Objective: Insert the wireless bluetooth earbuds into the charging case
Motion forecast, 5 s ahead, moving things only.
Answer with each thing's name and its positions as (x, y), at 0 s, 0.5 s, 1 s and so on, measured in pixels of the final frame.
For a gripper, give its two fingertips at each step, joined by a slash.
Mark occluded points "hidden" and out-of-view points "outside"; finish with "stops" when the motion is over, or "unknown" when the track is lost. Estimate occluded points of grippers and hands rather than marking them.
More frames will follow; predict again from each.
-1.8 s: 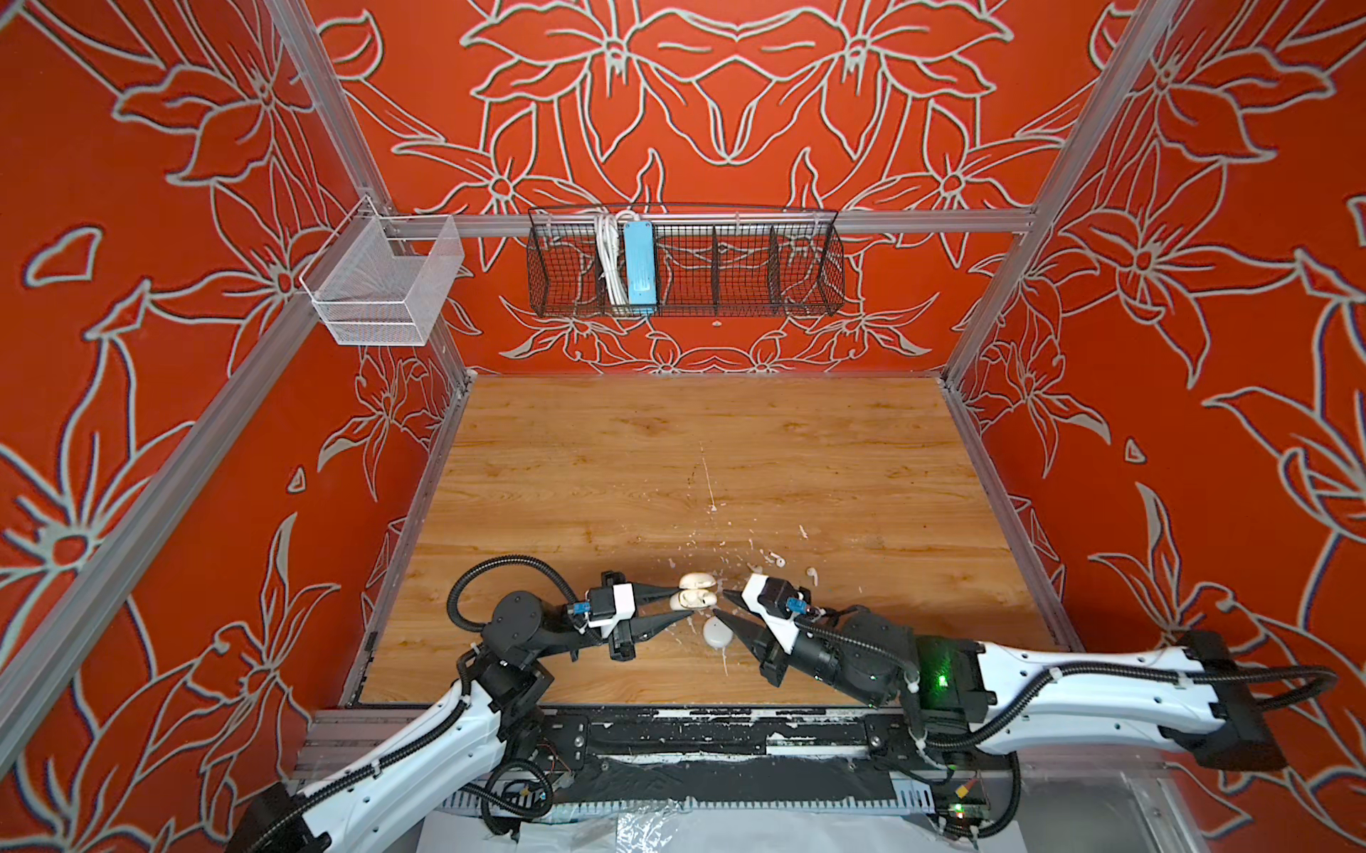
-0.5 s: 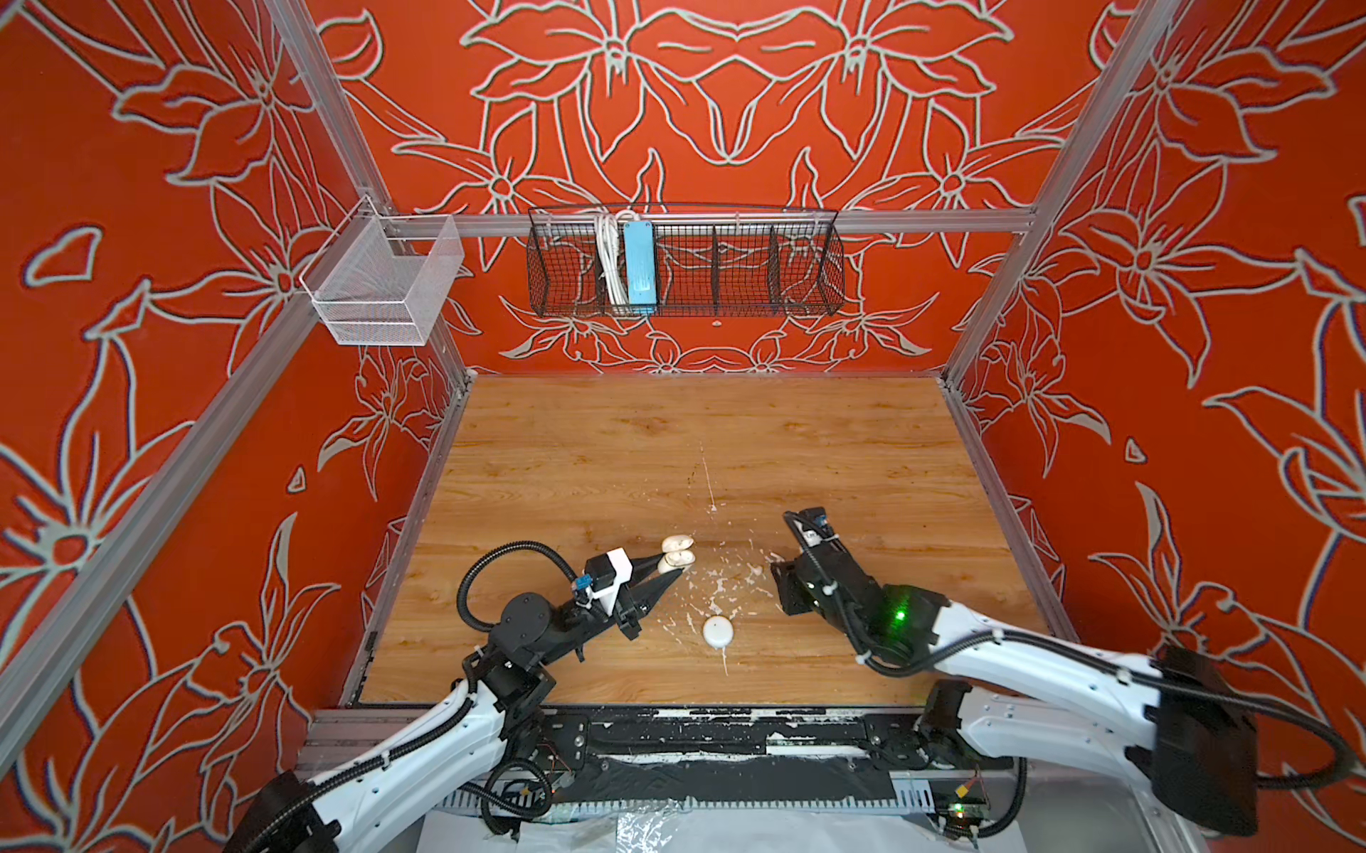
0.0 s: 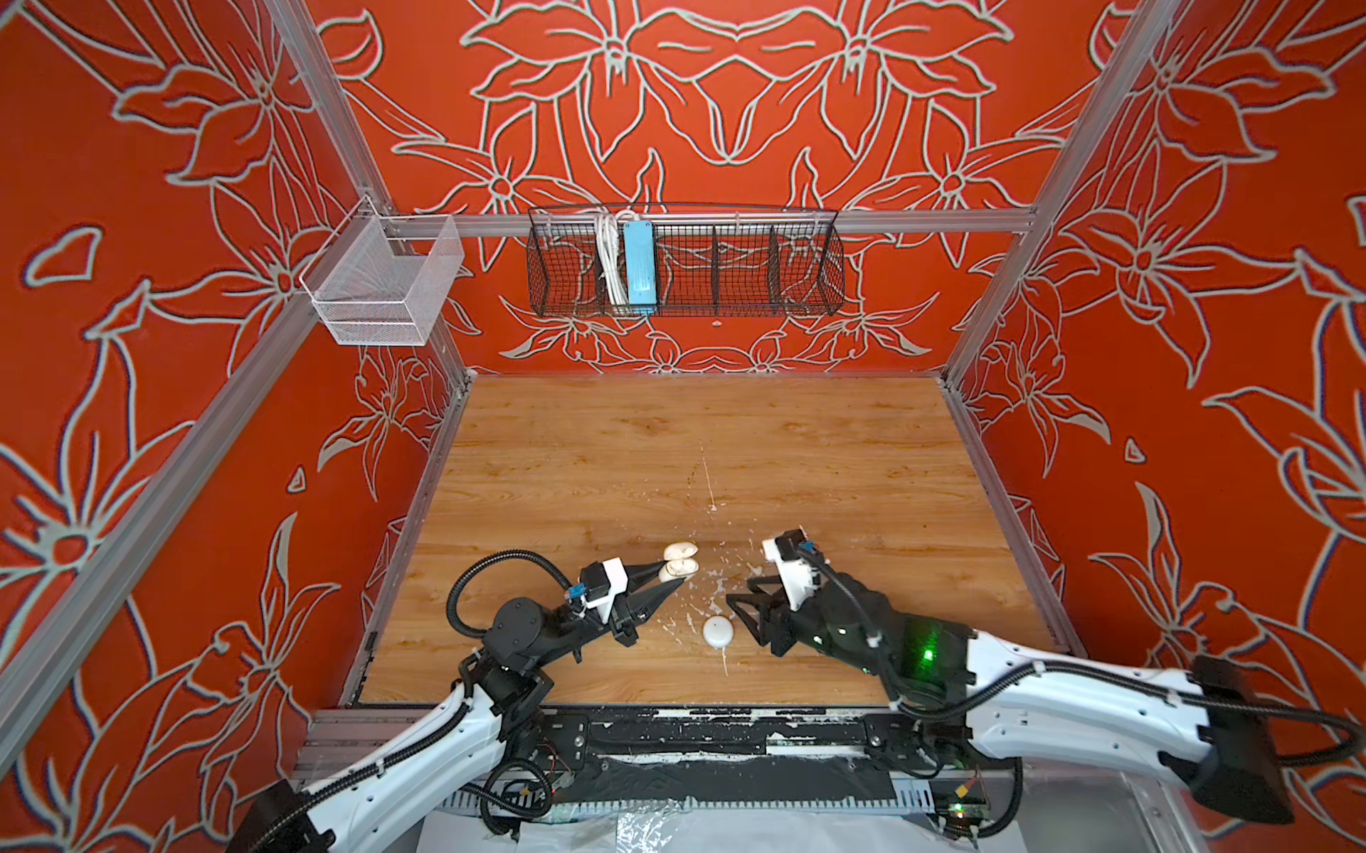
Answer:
cream earbud charging case: (679, 561) (694, 580) stops
white earbud: (685, 567) (700, 586) (703, 592) (706, 598) (708, 596) stops
left gripper: (685, 578)/(670, 563) (694, 599)/(685, 580) (696, 605)/(688, 584) (698, 611)/(691, 588) (701, 607)/(693, 585) stops
right gripper: (726, 597)/(749, 580) (713, 584)/(732, 559) (711, 585)/(725, 564) (709, 586)/(719, 568) (712, 581)/(717, 569) stops

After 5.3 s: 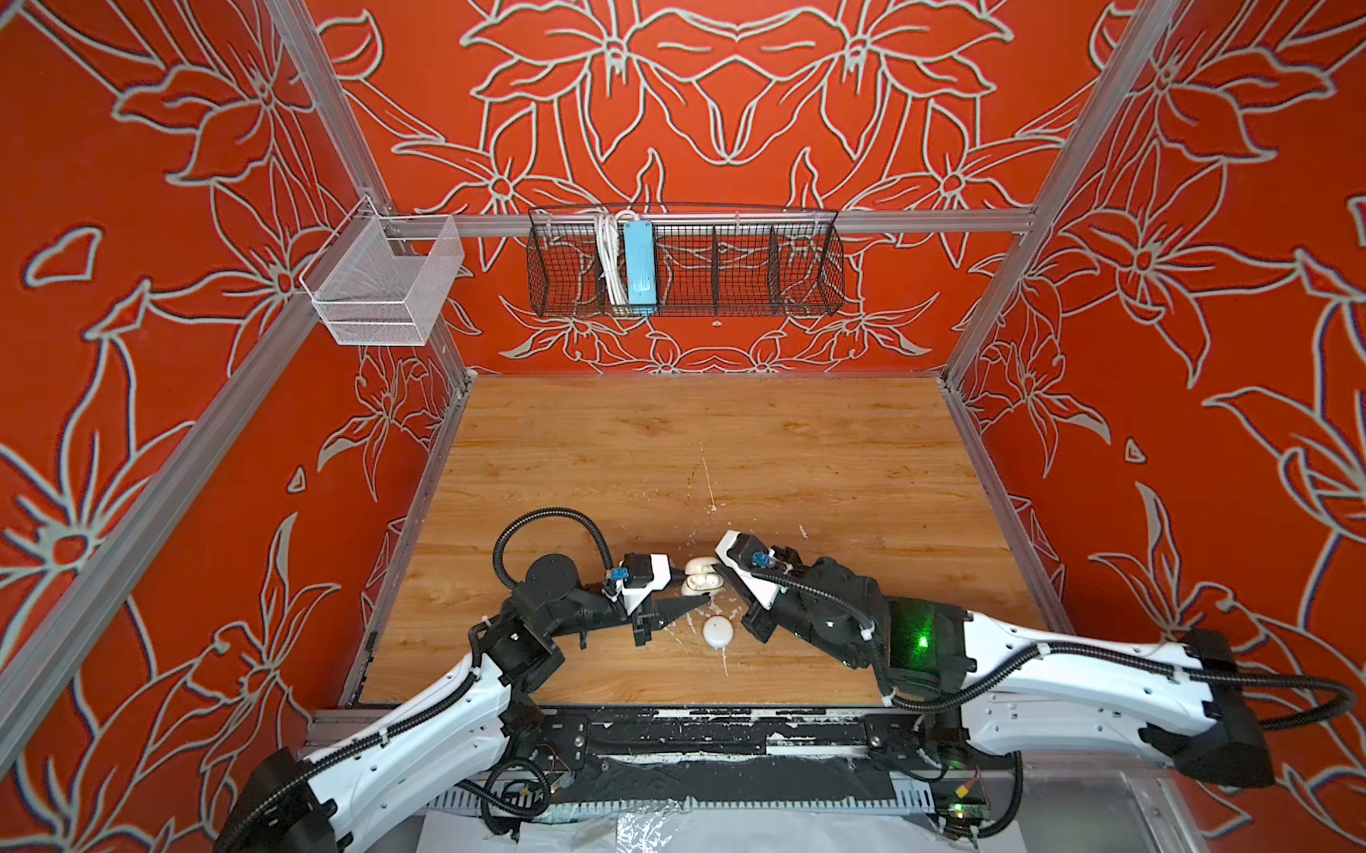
cream earbud charging case: (702, 576) (703, 574) (689, 553) (671, 534) (661, 530) (655, 529) (653, 528) stops
white earbud: (709, 582) (710, 580) (697, 558) (680, 539) (669, 534) (664, 533) (662, 532) stops
left gripper: (709, 597)/(691, 578) (710, 595)/(693, 576) (698, 572)/(681, 557) (682, 553)/(665, 540) (673, 548)/(654, 536) (669, 546)/(649, 535) (667, 545)/(647, 534) stops
right gripper: (715, 569)/(721, 561) (715, 570)/(732, 561) (752, 542)/(781, 545) (764, 553)/(783, 551) (752, 579)/(760, 563) (749, 581)/(754, 563) (744, 578)/(747, 559) (725, 565)/(729, 548) (715, 560)/(720, 544) (721, 574)/(723, 555) (734, 583)/(736, 566)

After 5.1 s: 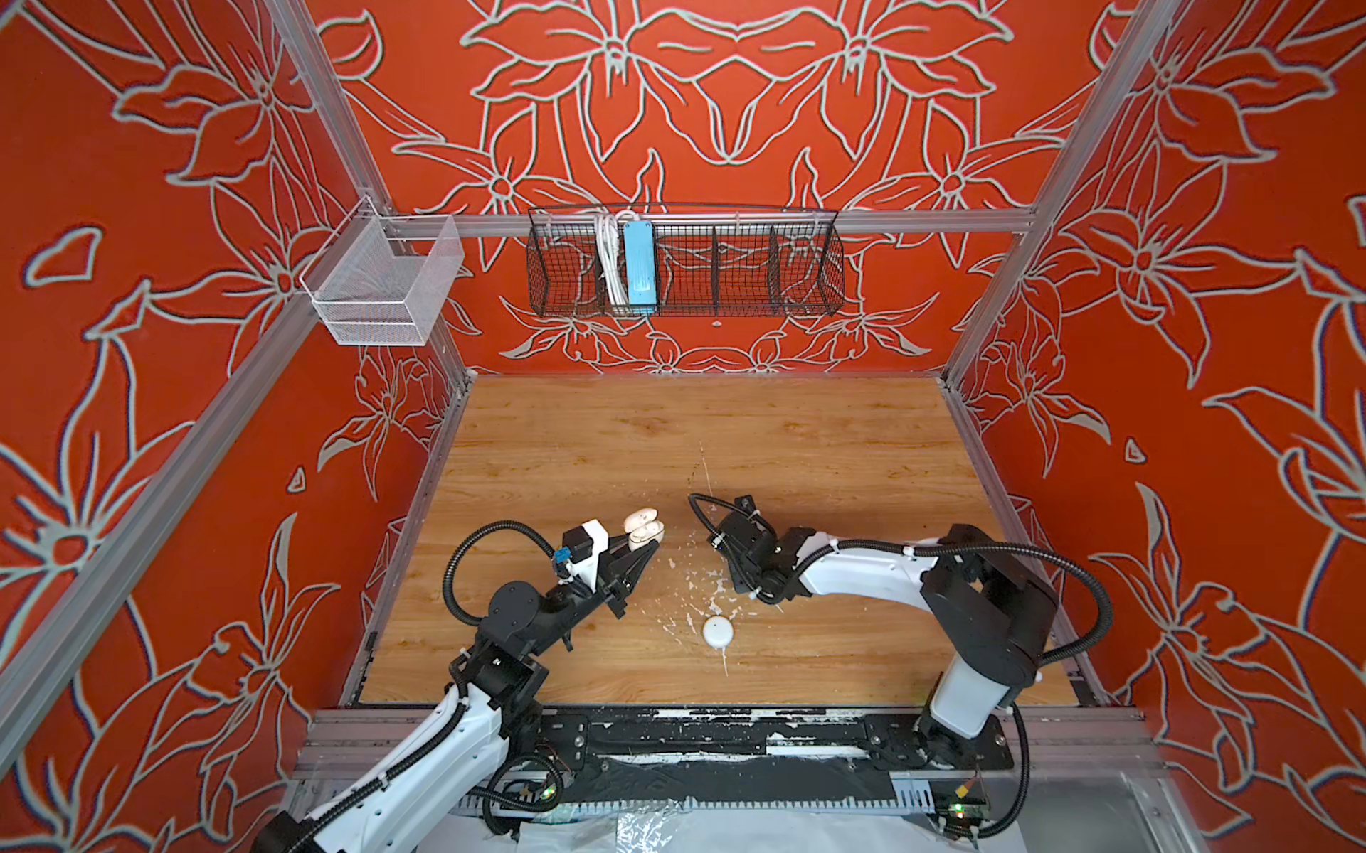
right gripper: (736, 584)/(738, 567) (732, 588)/(736, 571) (744, 595)/(746, 578) (738, 590)/(741, 577) (734, 586)/(738, 577) (733, 583)/(738, 579) (726, 572)/(731, 568) (693, 538)/(700, 532) (650, 520)/(660, 513) (638, 530)/(648, 522) (636, 539)/(644, 530)

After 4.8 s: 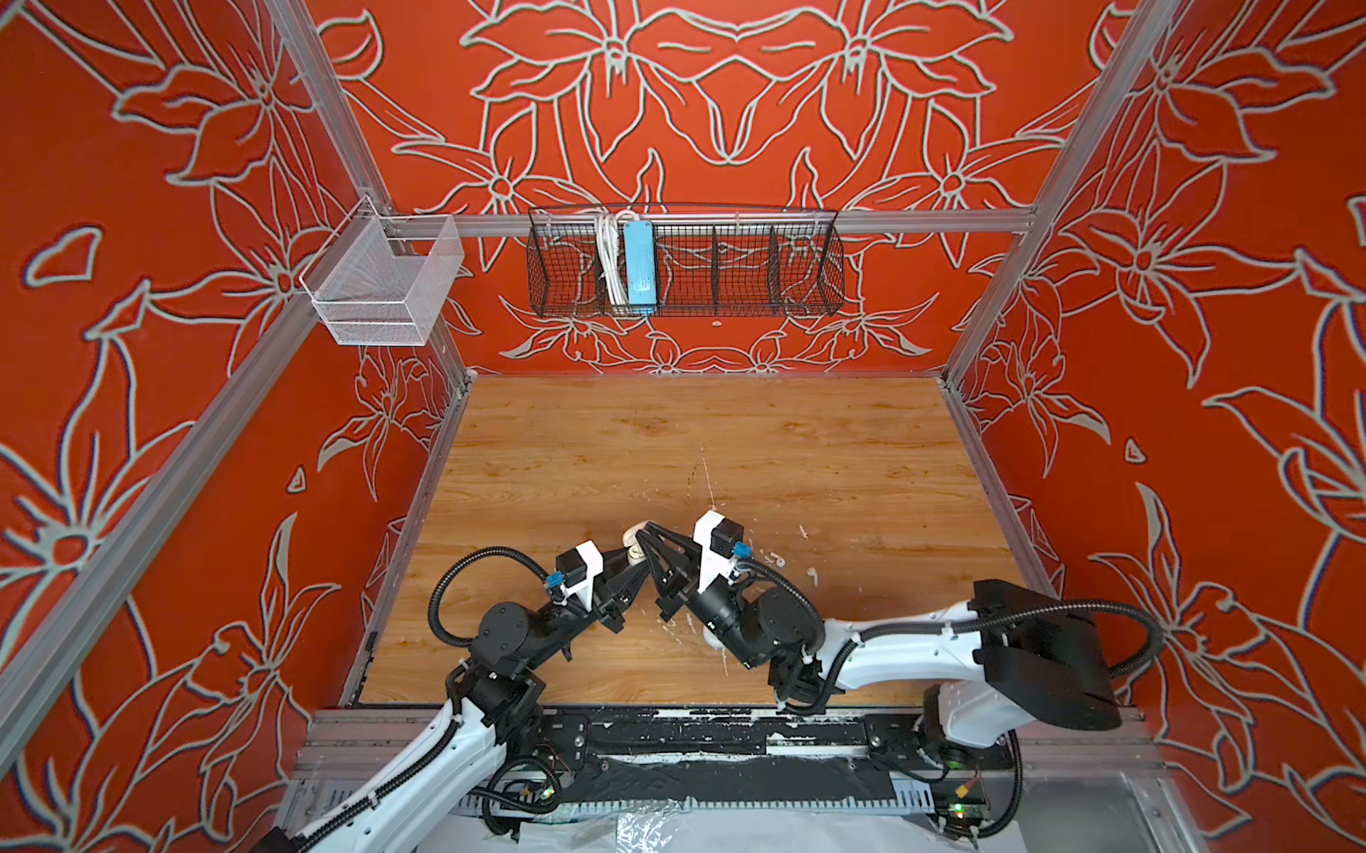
cream earbud charging case: (638, 540) (640, 538) (639, 537) (629, 529) (612, 518) (604, 519) (598, 518) (593, 517) (587, 516) (568, 519) (563, 520)
white earbud: hidden hidden (647, 541) (638, 532) (620, 521) (612, 522) (606, 520) (602, 519) (595, 518) (577, 520) (572, 520)
white earbud: (640, 535) (636, 542) hidden (649, 623) (649, 623) (649, 623) hidden hidden hidden hidden hidden
left gripper: (651, 561)/(630, 548) (649, 561)/(630, 548) (650, 557)/(629, 545) (645, 544)/(622, 537) (629, 529)/(608, 525) (621, 529)/(599, 526) (615, 526)/(594, 524) (612, 525)/(591, 523) (606, 525)/(585, 522) (588, 525)/(566, 526) (583, 525)/(561, 527)
right gripper: (638, 535)/(647, 527) (628, 547)/(636, 539) (633, 548)/(640, 542) (659, 555)/(666, 548) (670, 595)/(679, 588) (645, 632)/(657, 621) (637, 631)/(649, 619) (639, 636)/(651, 620) (632, 635)/(645, 618) stops

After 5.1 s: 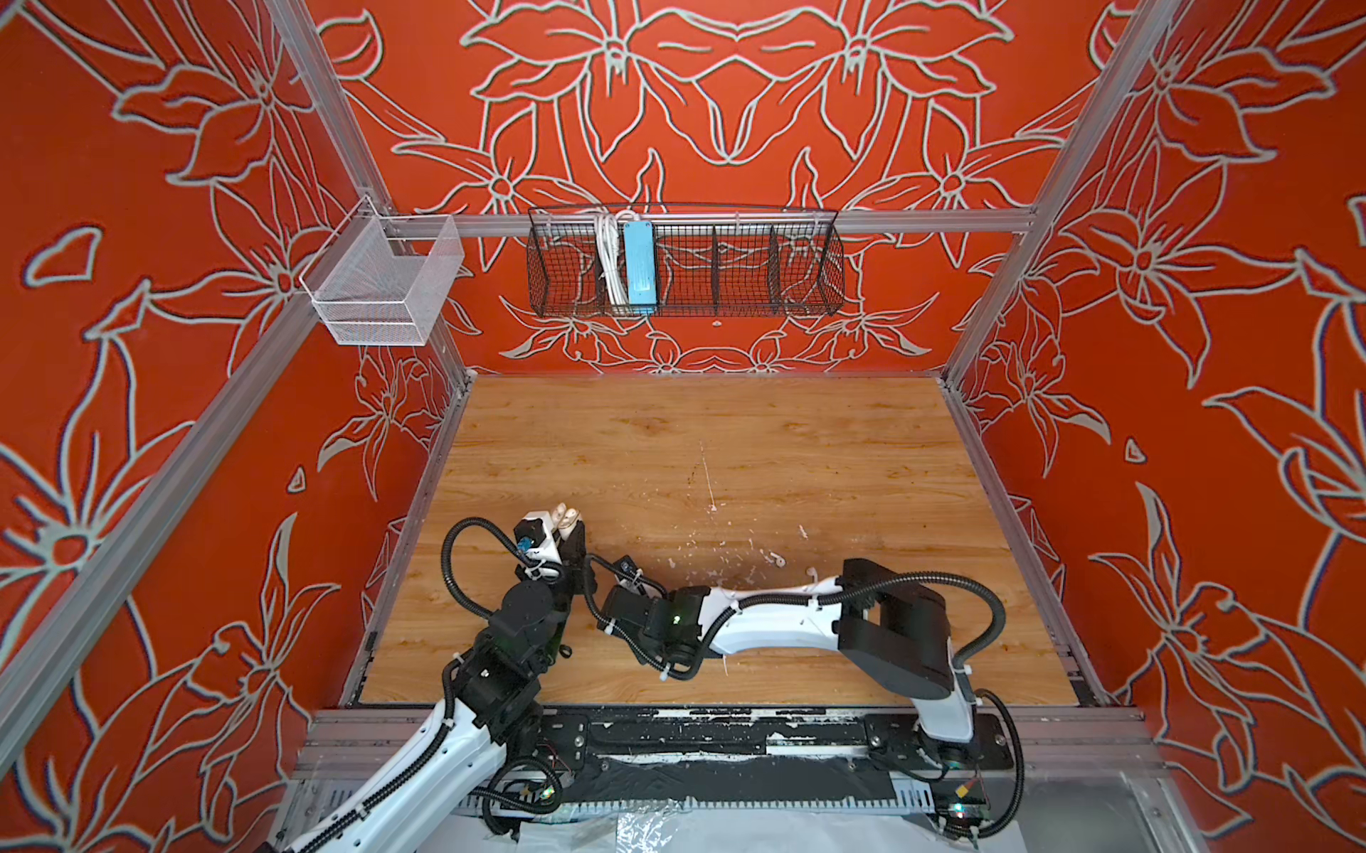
cream earbud charging case: (563, 520) (571, 520) (611, 522) (651, 544) (660, 561) (658, 563) (653, 561) stops
white earbud: (572, 520) (580, 520) (619, 525) (655, 542) hidden hidden hidden hidden hidden hidden hidden
left gripper: (583, 525)/(561, 527) (590, 525)/(569, 527) (628, 535)/(605, 531) (656, 568)/(637, 552) (661, 587)/(644, 569) stops
right gripper: (632, 642)/(640, 629) (636, 632)/(641, 628) (651, 600)/(658, 595) (642, 563)/(651, 554) (639, 567)/(650, 559) (638, 568)/(649, 560) (638, 572)/(649, 563) (632, 563)/(642, 554) (633, 565)/(644, 556) (636, 569)/(646, 560) (640, 576)/(651, 567)

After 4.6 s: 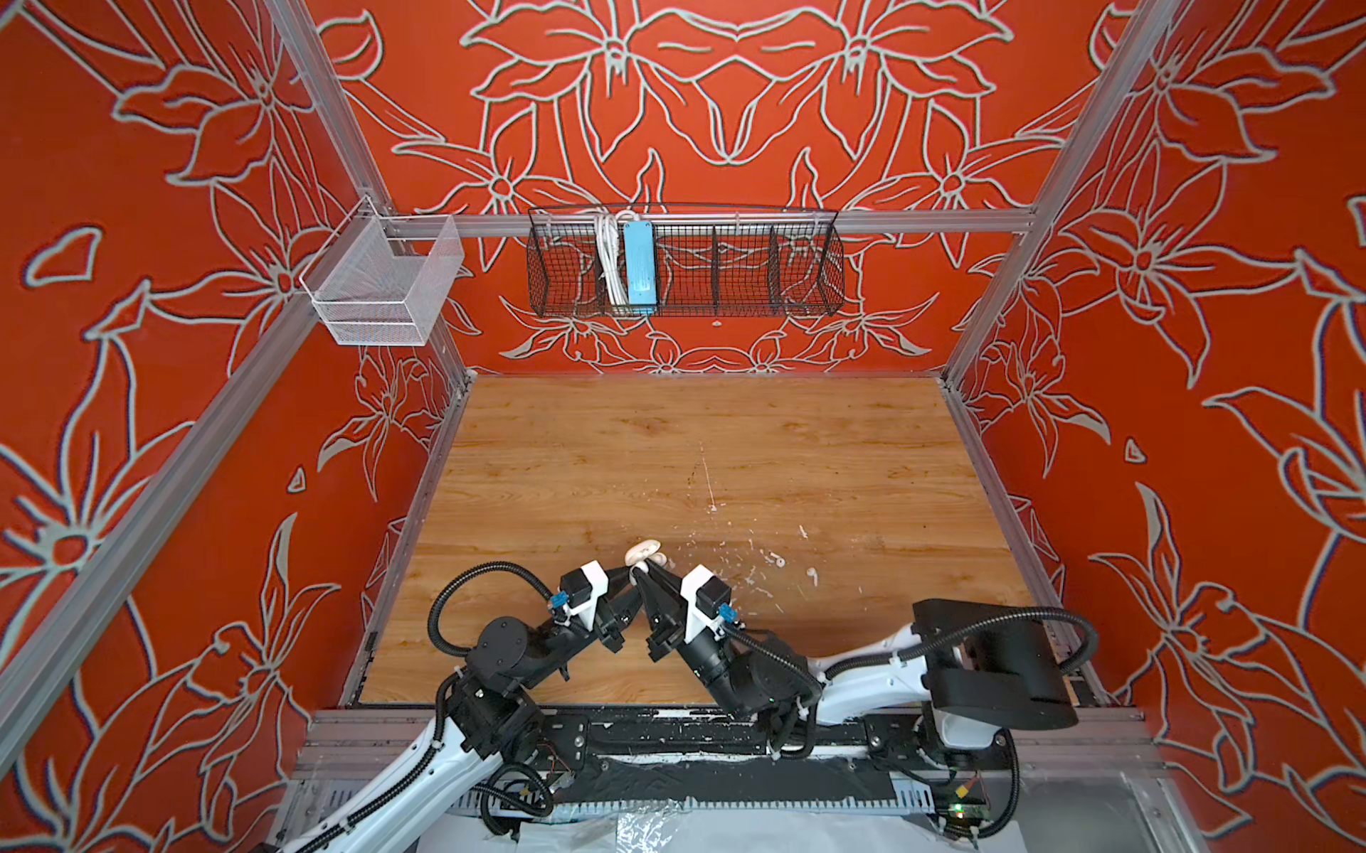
cream earbud charging case: (642, 559) (648, 564) (653, 571) (664, 584) (675, 595) (674, 592) (673, 588) (675, 579) (676, 572) (677, 573) (687, 577)
white earbud: (640, 565) (644, 572) (649, 579) (658, 592) (666, 603) (665, 603) (664, 599) (667, 589) (667, 584) (668, 584) (680, 588)
left gripper: (649, 584)/(632, 567) (653, 590)/(636, 573) (657, 596)/(640, 578) (664, 608)/(650, 588) (670, 618)/(660, 597) (672, 616)/(660, 596) (678, 608)/(660, 591) (681, 599)/(663, 582) (681, 594)/(664, 578) (684, 593)/(665, 577) (696, 597)/(676, 579)
right gripper: (636, 572)/(647, 563) (641, 578)/(652, 568) (646, 586)/(657, 575) (657, 599)/(667, 588) (666, 611)/(677, 599) (672, 616)/(687, 595) (684, 608)/(698, 586) (689, 595)/(695, 585) (679, 588)/(687, 580) (686, 581)/(693, 573) (700, 562)/(710, 552)

